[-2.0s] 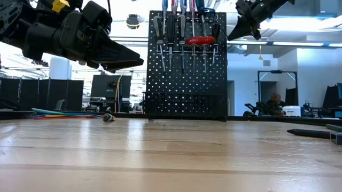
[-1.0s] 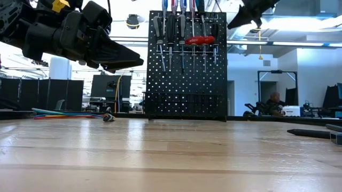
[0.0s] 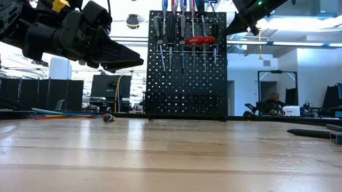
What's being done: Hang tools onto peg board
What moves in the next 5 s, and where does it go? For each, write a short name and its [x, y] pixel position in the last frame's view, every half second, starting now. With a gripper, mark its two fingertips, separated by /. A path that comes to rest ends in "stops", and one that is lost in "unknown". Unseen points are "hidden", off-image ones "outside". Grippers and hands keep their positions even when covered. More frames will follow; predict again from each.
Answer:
blue carabiner: [211, 6] [209, 10] [209, 13] [210, 14] [210, 14] [210, 14] [210, 14] [210, 14] hidden hidden hidden
black pen: [315, 134] [315, 134] [315, 134] [315, 134] [315, 134] [313, 134] [308, 133] [304, 132] [251, 107] [199, 81] [191, 87]
robot's right gripper: [224, 38]/[224, 38] [221, 43]/[221, 44] [222, 52]/[223, 53] [232, 52]/[236, 54] [249, 57]/[249, 60] [299, 91]/[294, 95] [316, 161]/[312, 155] [281, 138]/[280, 137] [191, 77]/[191, 76] [182, 77]/[182, 76] [177, 91]/[177, 87]

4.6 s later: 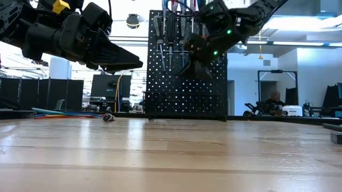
black pen: [188, 76] [192, 90] [195, 103] [199, 116] stops
gray marker with orange cap: [338, 129] [338, 129] [338, 129] [338, 129] [338, 129] [338, 129] [338, 129] [338, 129] [331, 125] [275, 111] [212, 79]
black pen: hidden hidden hidden hidden hidden hidden hidden hidden [326, 128] [300, 126] [282, 125]
robot's right gripper: [179, 79]/[179, 78] [178, 91]/[177, 85] [196, 72]/[195, 66] [336, 94]/[320, 91] outside outside/[340, 121] outside/[333, 126] outside/[317, 131] [337, 141]/[330, 138] [288, 136]/[285, 134] [194, 84]/[194, 83]

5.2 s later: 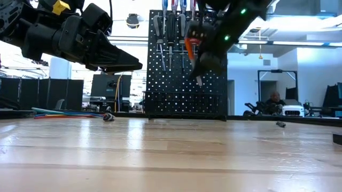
gray marker with orange cap: [193, 62] [188, 79] [182, 99] [177, 114] stops
black pen: [281, 125] [281, 125] [281, 125] [281, 125] [281, 125] [280, 125] [225, 124] [216, 124] [206, 106] [194, 84] [185, 67]
robot's right gripper: [190, 79]/[190, 78] [194, 90]/[194, 88] [193, 86]/[195, 79] [252, 95]/[246, 91] [289, 132]/[277, 127] [275, 133]/[274, 133] [208, 80]/[208, 80] [214, 122]/[208, 121] [214, 147]/[213, 146] [186, 113]/[186, 113] [179, 65]/[179, 64]

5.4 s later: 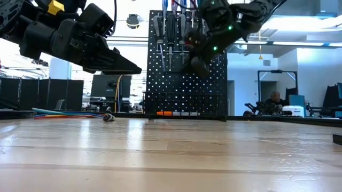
black pen: [186, 72] [186, 116] stops
slim black pen: hidden hidden hidden hidden hidden hidden hidden [174, 31] [170, 42] [166, 53] [164, 65]
robot's left gripper: [140, 72]/[135, 69] [139, 73]/[134, 71] [139, 73]/[135, 70] [141, 68]/[136, 66] [141, 68]/[136, 66] [141, 68]/[136, 66] [141, 68]/[136, 65] [151, 38]/[144, 32] [156, 49]/[150, 45] [152, 50]/[151, 49] [158, 64]/[158, 64]
robot's right gripper: [178, 76]/[179, 74] [181, 78]/[182, 73] [235, 86]/[232, 82] outside outside [321, 140]/[319, 140] [208, 49]/[208, 50] [177, 18]/[178, 19] [160, 6]/[161, 7] [162, 5]/[164, 9] [217, 1]/[224, 3]

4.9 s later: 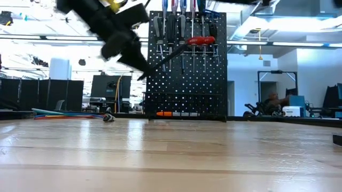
slim black pen: [163, 62] [169, 77] [175, 92] [185, 100] [188, 102] stops
robot's left gripper: [152, 73]/[152, 74] [171, 73]/[171, 74] [177, 75]/[178, 78] [167, 73]/[168, 78] [166, 77]/[167, 80] [168, 76]/[169, 76] [161, 65]/[161, 66] [140, 86]/[138, 88] [136, 92]/[133, 94] stops
robot's right gripper: [208, 2]/[216, 3] [231, 0]/[236, 1] outside outside outside [224, 14]/[229, 15] [214, 39]/[218, 39] [201, 72]/[204, 69] [185, 72]/[188, 71] [184, 89]/[184, 89] [184, 97]/[184, 97]

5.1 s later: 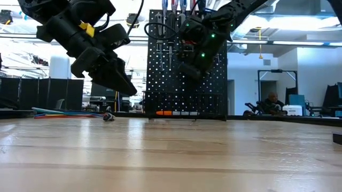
black pen: [199, 116] [199, 116] [199, 116] [199, 116] [199, 116] [199, 116] [202, 116] [221, 118] [245, 118] [240, 118] [232, 118]
gray marker with orange cap: [177, 114] [177, 114] [177, 114] [177, 114] [177, 114] [177, 114] [181, 114] [198, 114] [216, 115] [210, 115] [203, 115]
black pen: [186, 116] [186, 116] [186, 116] [186, 116] [186, 116] [186, 116] [189, 116] [207, 117] [227, 118] [222, 118] [214, 117]
slim black pen: [189, 101] [189, 102] [191, 102] [191, 102] [192, 103] [192, 103] [196, 104] [213, 105] [230, 105] [227, 105] [221, 105]
black pegboard with screwdrivers: [186, 65] [186, 65] [186, 65] [186, 65] [186, 65] [186, 65] [189, 64] [206, 57] [232, 52] [229, 53] [226, 54]
robot's left gripper: [135, 93]/[132, 95] [135, 93]/[132, 94] [135, 93]/[132, 95] [135, 93]/[132, 95] [135, 93]/[132, 95] [136, 93]/[132, 95] [136, 93]/[132, 95] [133, 94]/[130, 96] [141, 86]/[138, 88] stops
robot's right gripper: [184, 97]/[184, 97] [176, 89]/[176, 89] [190, 95]/[190, 92] [186, 98]/[185, 93] [184, 105]/[182, 101] [186, 106]/[184, 103] [186, 101]/[185, 99] [230, 68]/[227, 68] [226, 80]/[224, 79] [218, 78]/[214, 75] [209, 73]/[204, 70]

